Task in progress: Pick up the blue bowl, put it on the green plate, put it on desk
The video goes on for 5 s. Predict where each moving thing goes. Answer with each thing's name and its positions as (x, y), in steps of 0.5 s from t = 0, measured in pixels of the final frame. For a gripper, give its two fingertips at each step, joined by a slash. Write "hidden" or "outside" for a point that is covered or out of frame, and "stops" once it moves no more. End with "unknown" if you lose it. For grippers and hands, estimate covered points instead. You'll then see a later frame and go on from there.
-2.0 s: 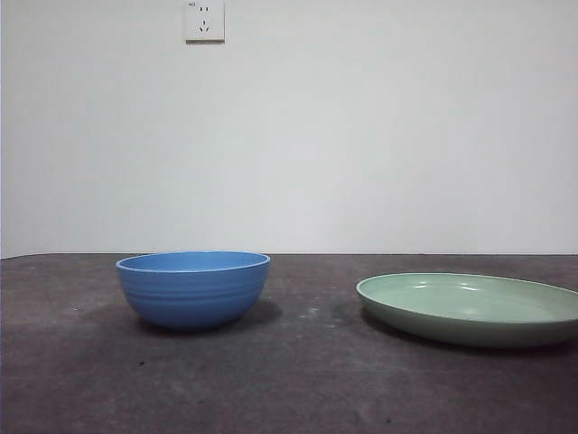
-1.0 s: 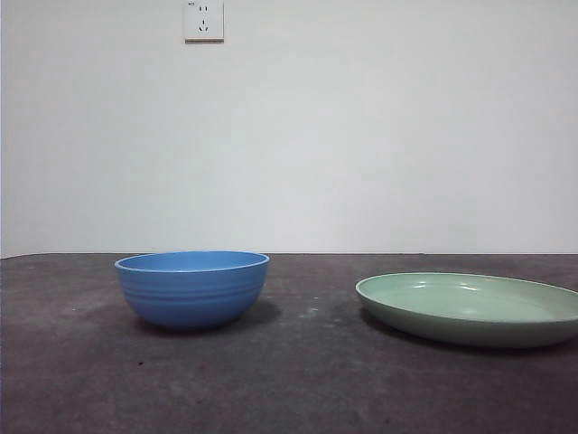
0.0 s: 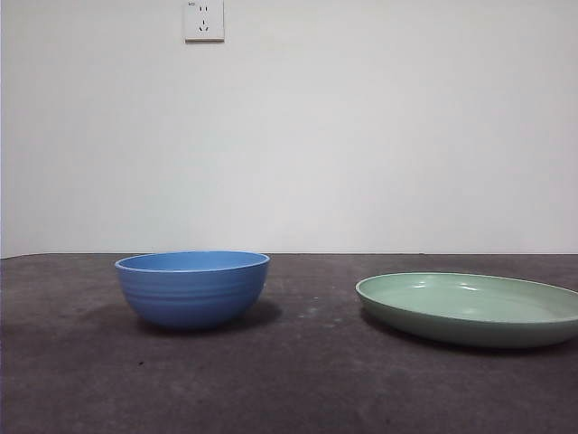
blue bowl: (192, 288) (192, 288) (192, 288) (192, 288) (192, 288) (192, 288) (192, 288) (192, 288) (192, 288) (188, 285) (249, 187)
left gripper: outside (20, 17)/(36, 2) (16, 40)/(58, 1) (14, 55)/(71, 0) (37, 72)/(94, 14) (87, 117)/(148, 83) (107, 228)/(170, 213) (104, 286)/(168, 278) (124, 284)/(138, 281) (121, 273)/(141, 273) (175, 177)/(195, 174)

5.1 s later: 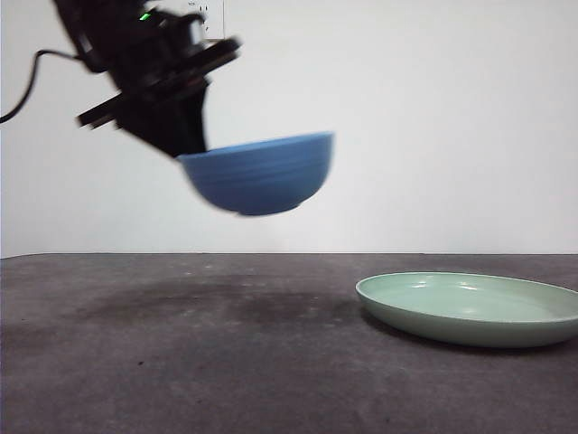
blue bowl: (257, 173) (360, 140) (437, 208) (461, 260) (463, 278) (472, 283) stops
left gripper: (183, 164)/(202, 160) (283, 146)/(300, 138) (361, 208)/(375, 203) (386, 255)/(399, 252) (387, 273)/(401, 269) (385, 279)/(411, 270) (362, 231)/(407, 217) (327, 126)/(370, 116) (283, 31)/(326, 29) (228, 1)/(274, 0) (172, 25)/(222, 0)

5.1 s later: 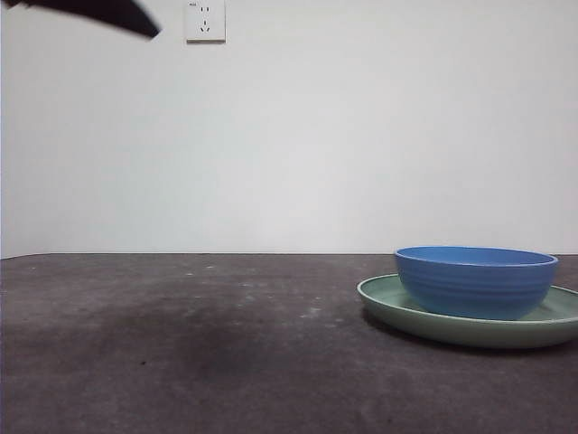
blue bowl: (475, 284) (475, 284) (475, 284) (475, 284) (475, 284) (475, 284) (471, 272) (439, 215) (354, 197) (292, 240) (285, 276)
green plate: (475, 309) (475, 309) (475, 309) (475, 309) (475, 309) (475, 309) (472, 297) (441, 241) (351, 225) (288, 267) (281, 303)
left gripper: (156, 34)/(208, 0) (144, 51)/(198, 0) (143, 52)/(197, 0) (143, 52)/(197, 0) (146, 50)/(199, 0) stops
right gripper: outside outside outside outside outside (553, 290)/(576, 307) (556, 293)/(568, 301) (522, 230)/(533, 236) (437, 217)/(447, 220) (378, 261)/(388, 263) (372, 275)/(388, 282)

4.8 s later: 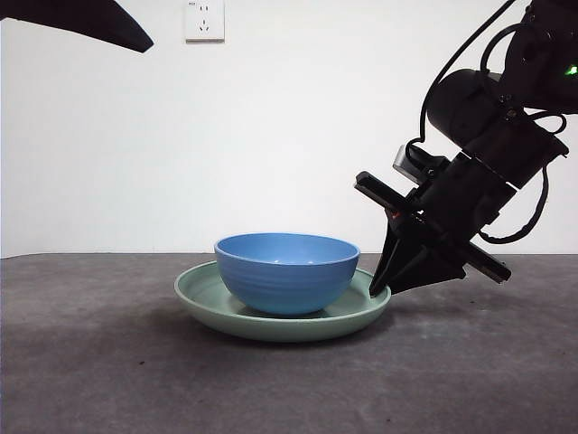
left gripper: (148, 49)/(201, 0) (147, 49)/(201, 0) (147, 49)/(201, 0) (147, 49)/(201, 0) (147, 49)/(201, 0) (149, 41)/(190, 0) (154, 26)/(170, 8) (155, 23)/(165, 10) outside outside outside
right gripper: (373, 294)/(383, 296) (371, 252)/(394, 265) (412, 147)/(440, 163) (476, 31)/(501, 62) (518, 0)/(544, 15) (524, 0)/(541, 11) (532, 0)/(541, 4) stops

